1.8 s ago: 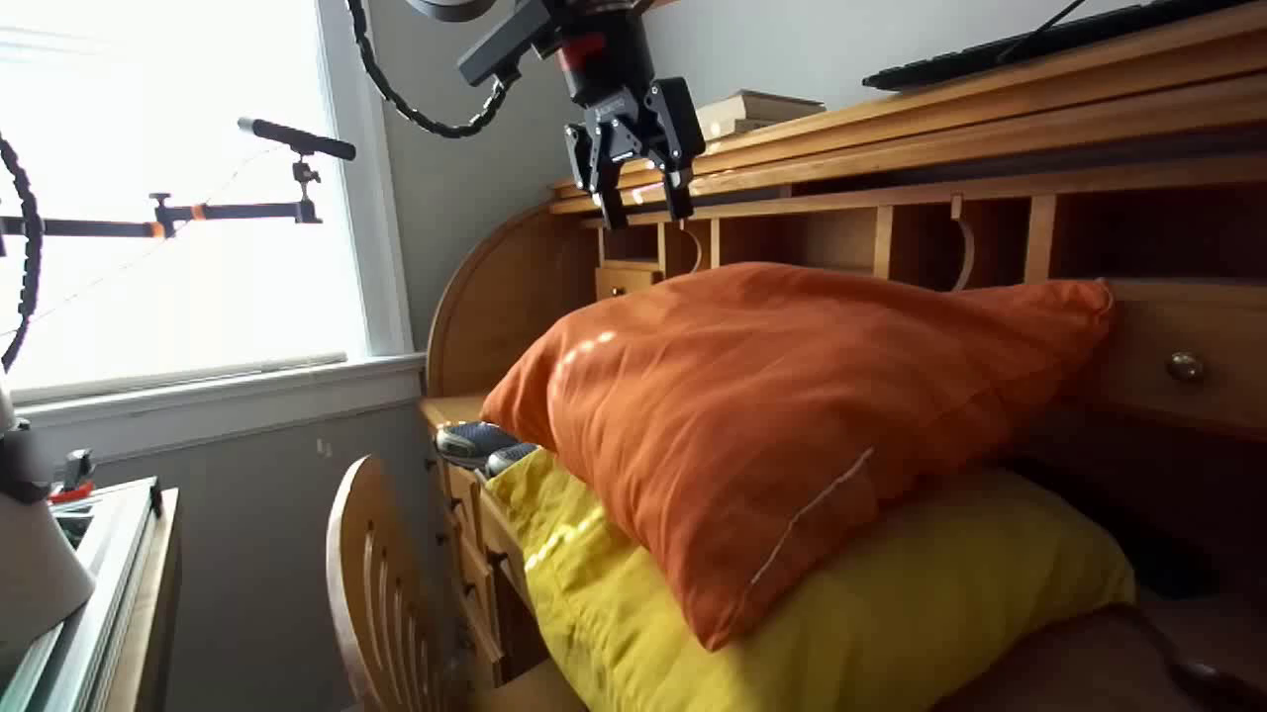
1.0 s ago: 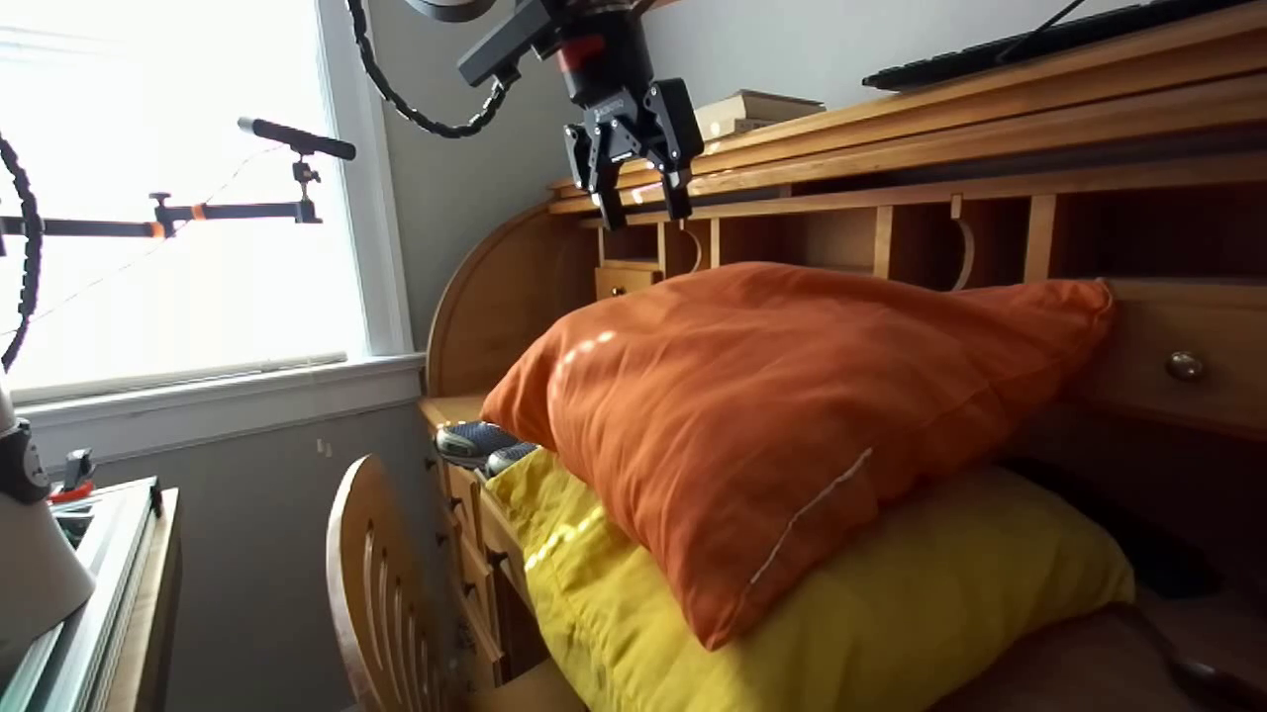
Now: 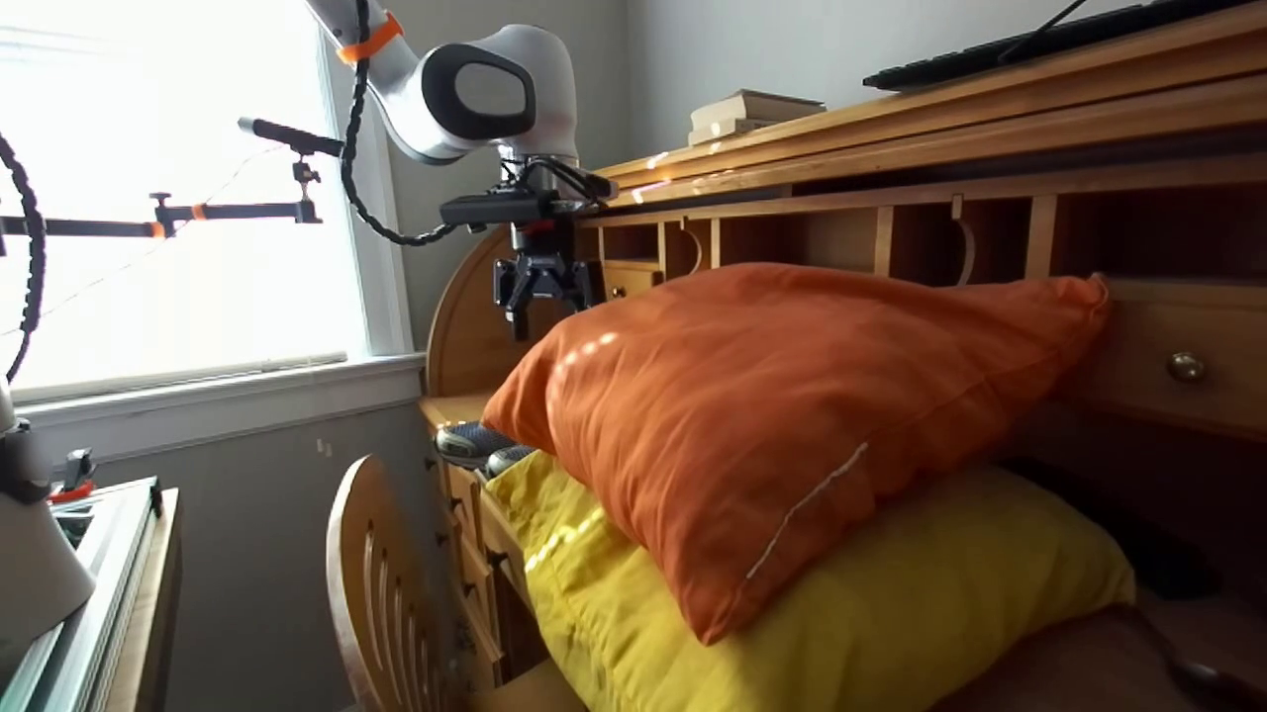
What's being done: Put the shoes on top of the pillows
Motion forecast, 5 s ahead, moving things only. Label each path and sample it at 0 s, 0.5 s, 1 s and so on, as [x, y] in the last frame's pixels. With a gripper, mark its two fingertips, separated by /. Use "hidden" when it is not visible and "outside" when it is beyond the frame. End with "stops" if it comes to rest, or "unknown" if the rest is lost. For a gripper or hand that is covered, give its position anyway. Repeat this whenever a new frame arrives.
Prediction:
gray running shoe: [527, 421] [527, 421] [527, 421] [527, 421] [527, 421] [528, 419] [533, 407] [539, 387] [543, 368] [566, 344] [562, 361]
gray running shoe: [574, 441] [574, 441] [574, 441] [574, 441] [574, 441] [577, 437] [582, 424] hidden [598, 372] [609, 350] hidden
gripper: [581, 347]/[525, 343] [611, 362]/[554, 362] [633, 378]/[577, 380] [634, 396]/[581, 392] [625, 400]/[600, 396] [611, 392]/[604, 390] [608, 374]/[600, 372] [601, 344]/[593, 343] [592, 324]/[585, 322] [593, 299]/[585, 298] [602, 253]/[594, 253]

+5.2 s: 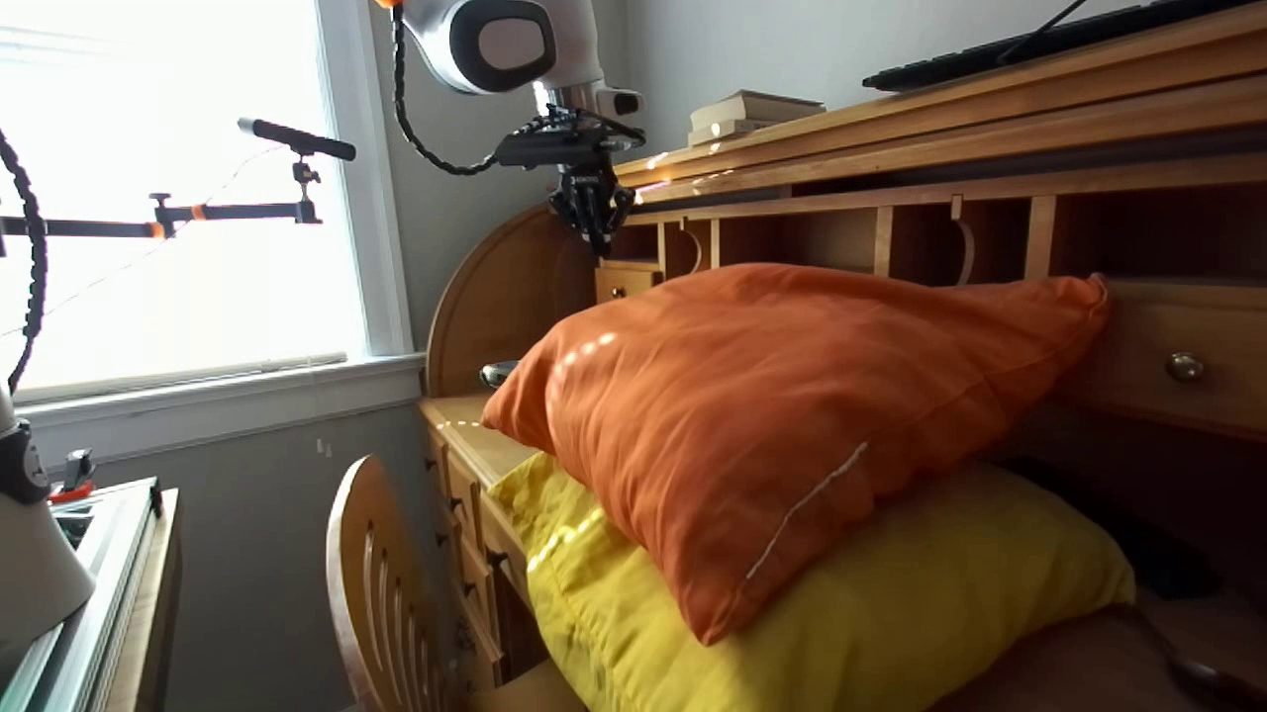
gray running shoe: [556, 372] [556, 372] [556, 372] [556, 372] [556, 372] [556, 372] [561, 364] [564, 332] [569, 286] [579, 248] [583, 222]
gripper: [607, 256]/[600, 256] [628, 294]/[593, 290] [630, 329]/[581, 320] [631, 329]/[585, 321] [628, 343]/[590, 335] [613, 348]/[601, 345] [603, 340]/[599, 339] [601, 308]/[597, 307] [603, 258]/[599, 257] [622, 214]/[616, 214] [634, 186]/[629, 186]

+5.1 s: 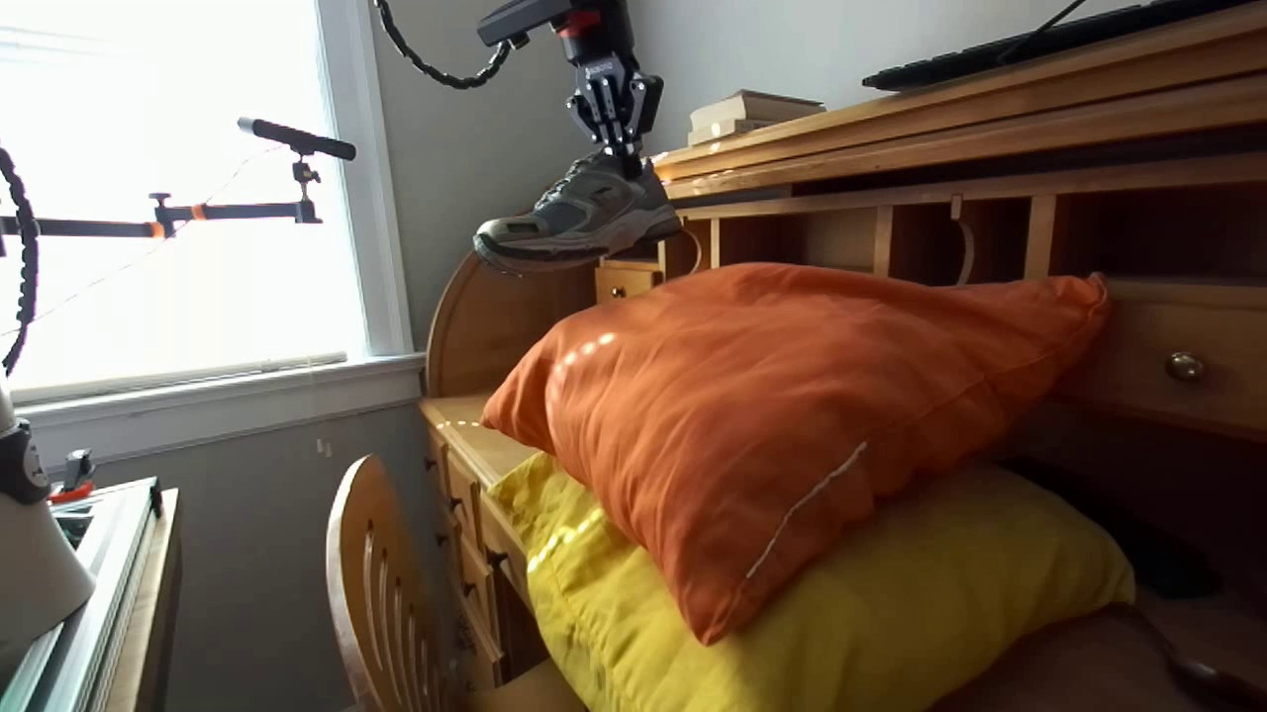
gray running shoe: [584, 216] [597, 195] [622, 217] [648, 243] [667, 261] stops
gripper: [636, 177]/[630, 178] [657, 145]/[651, 147] [692, 155]/[684, 157] [733, 189]/[725, 191] [775, 194]/[734, 202] [760, 172]/[691, 188] [675, 198]/[611, 209] [616, 264]/[549, 267] [601, 339]/[533, 340] [618, 355]/[557, 363] [631, 357]/[578, 372]

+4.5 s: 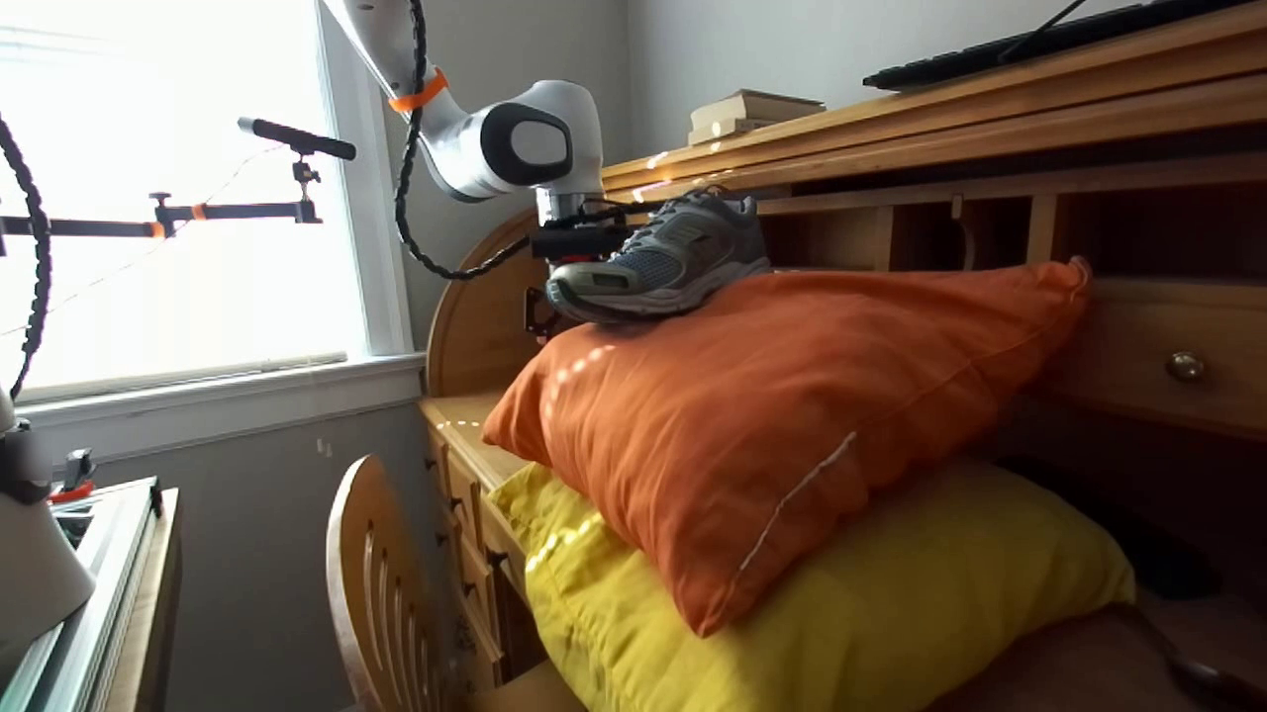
gray running shoe: hidden hidden hidden hidden hidden hidden hidden [592, 314] [585, 288] [577, 235] [580, 184]
gripper: [616, 355]/[555, 362] [631, 357]/[577, 372] [641, 355]/[593, 374] [654, 362]/[607, 383] [654, 377]/[630, 386] [638, 381]/[632, 383] [624, 344]/[618, 346] [598, 299]/[592, 301] [576, 259]/[570, 261] [566, 216]/[559, 218] [570, 165]/[562, 168]

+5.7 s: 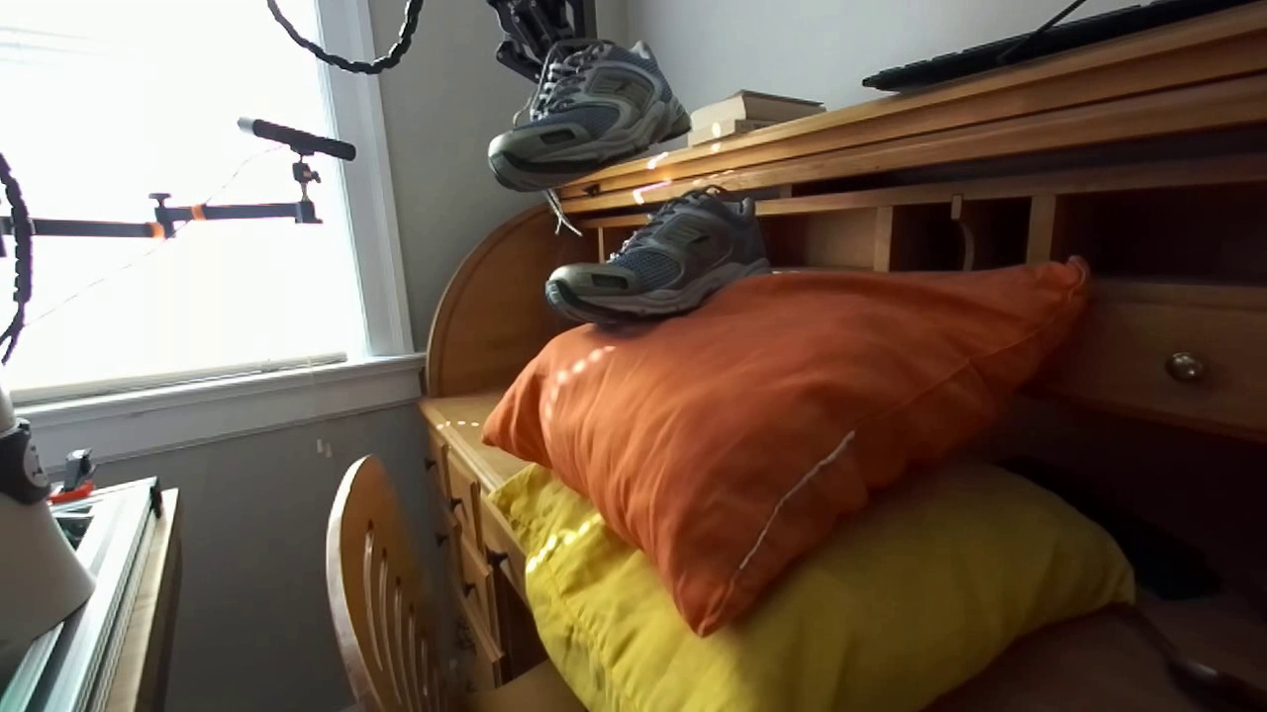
gray running shoe: [590, 119] [609, 95] [629, 72] [703, 73] [752, 129] [755, 188] [762, 227] [772, 279] stops
gripper: [594, 102]/[588, 107] [615, 39]/[609, 47] [643, 37]/[635, 45] [707, 46]/[698, 55] [746, 106]/[737, 113] [748, 163]/[739, 168] [757, 192]/[748, 196] [797, 164]/[747, 190] [797, 132]/[721, 176] [758, 104]/[695, 150] [691, 123]/[643, 158]

